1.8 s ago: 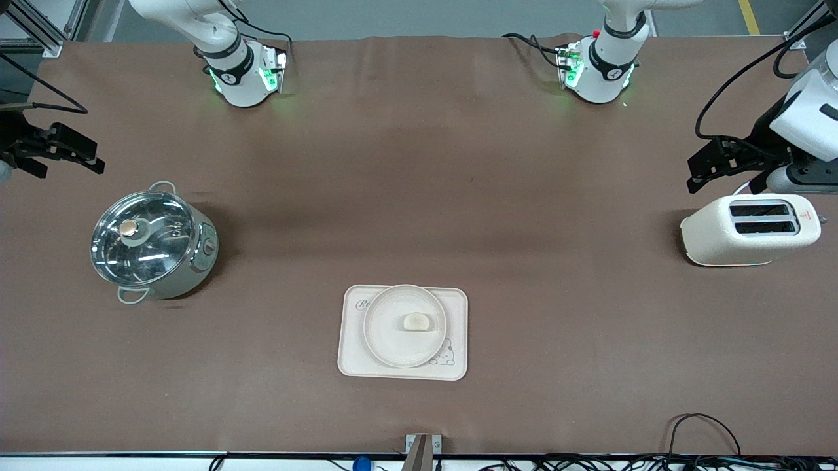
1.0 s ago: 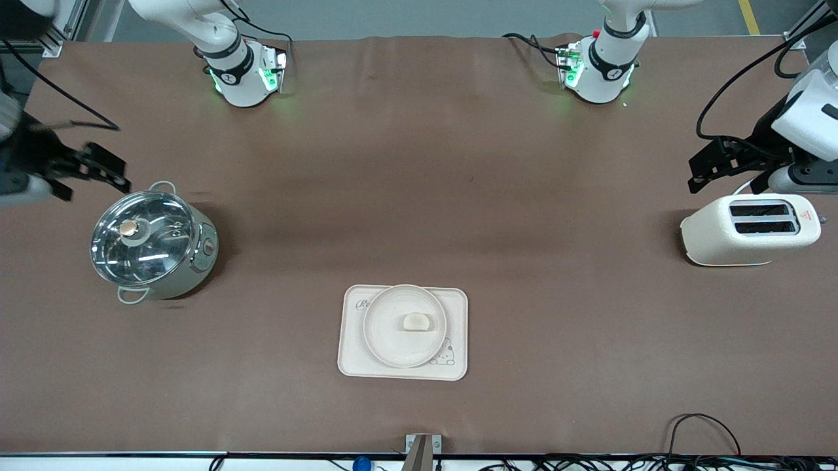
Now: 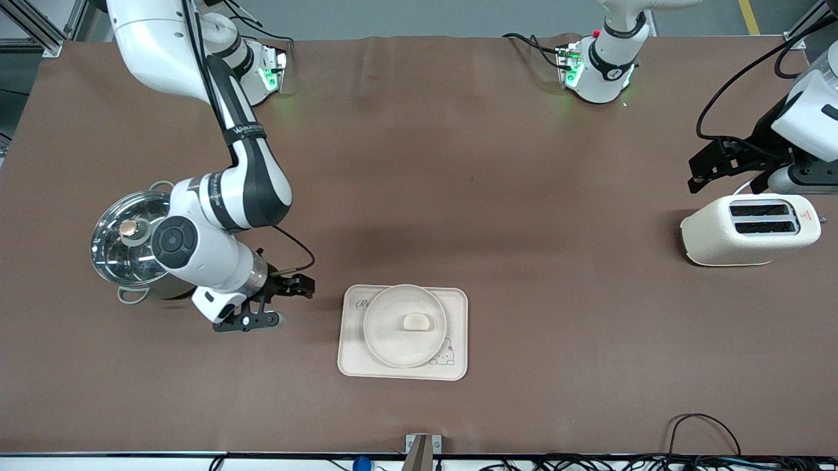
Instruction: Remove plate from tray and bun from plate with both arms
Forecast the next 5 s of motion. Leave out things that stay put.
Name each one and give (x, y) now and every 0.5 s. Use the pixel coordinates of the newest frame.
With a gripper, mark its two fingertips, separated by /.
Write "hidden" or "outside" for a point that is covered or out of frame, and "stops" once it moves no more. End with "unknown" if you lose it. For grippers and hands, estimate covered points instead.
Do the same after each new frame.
round cream plate: (405, 326) (405, 326) (405, 326) (405, 326) (405, 326) (405, 326) (405, 326) (404, 329) (403, 320) (407, 286) (412, 250)
small white bun: (416, 322) (416, 322) (416, 322) (416, 322) (416, 322) (416, 322) (417, 322) (417, 324) (416, 316) (420, 281) (423, 245)
robot's right gripper: (270, 299)/(308, 294) (317, 309)/(352, 306) (350, 321)/(378, 319) (359, 327)/(382, 327) (355, 332)/(373, 331) (362, 329)/(373, 329) (366, 327)/(372, 327) (367, 331)/(368, 331) (359, 328)/(360, 328) (372, 294)/(373, 294) (373, 260)/(374, 259)

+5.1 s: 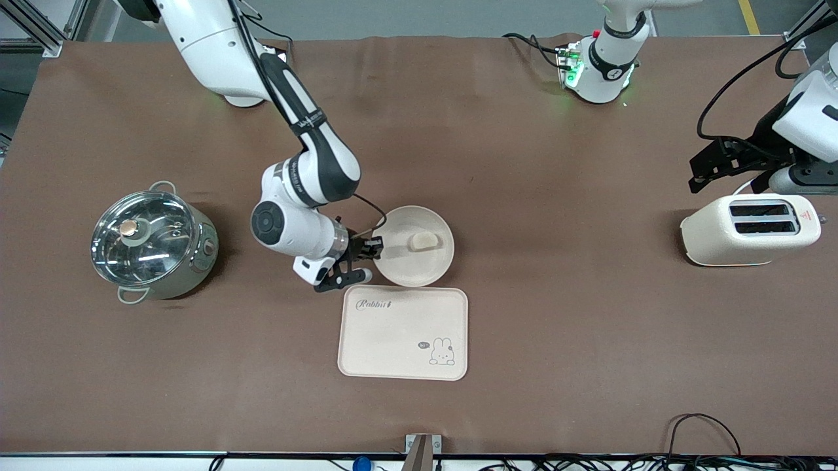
small white bun: (423, 241) (434, 234) (437, 232) (437, 232) (436, 232) (436, 232) hidden hidden hidden hidden hidden
robot's left gripper: (694, 188)/(751, 189) (694, 187)/(750, 188) (694, 187)/(750, 188) (693, 187)/(750, 188) (688, 182)/(743, 183) (550, 197)/(598, 195) (426, 245)/(464, 237) (408, 247)/(441, 238) (411, 237)/(434, 231) (421, 237)/(427, 236) (512, 269)/(517, 269)
robot's right gripper: (375, 256)/(377, 256) (386, 248)/(388, 248) (391, 245)/(393, 244) (390, 245)/(393, 244) (373, 255)/(398, 249) (274, 283)/(310, 278) (179, 253)/(221, 248) (149, 232)/(197, 224) (64, 200)/(116, 194) (47, 192)/(103, 187) (45, 177)/(98, 173)

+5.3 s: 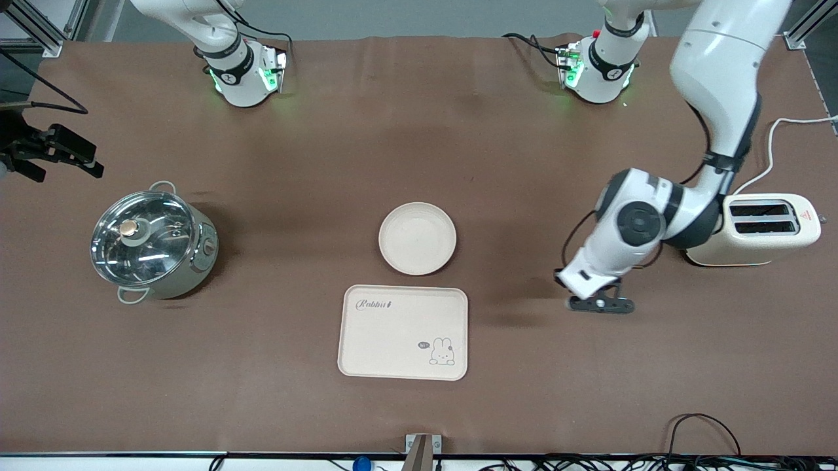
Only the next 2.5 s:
robot's left gripper: (569, 288)/(573, 289) (578, 283)/(597, 286) (595, 291)/(636, 295) (642, 267)/(694, 271) (726, 184)/(781, 188) (726, 172)/(782, 175)

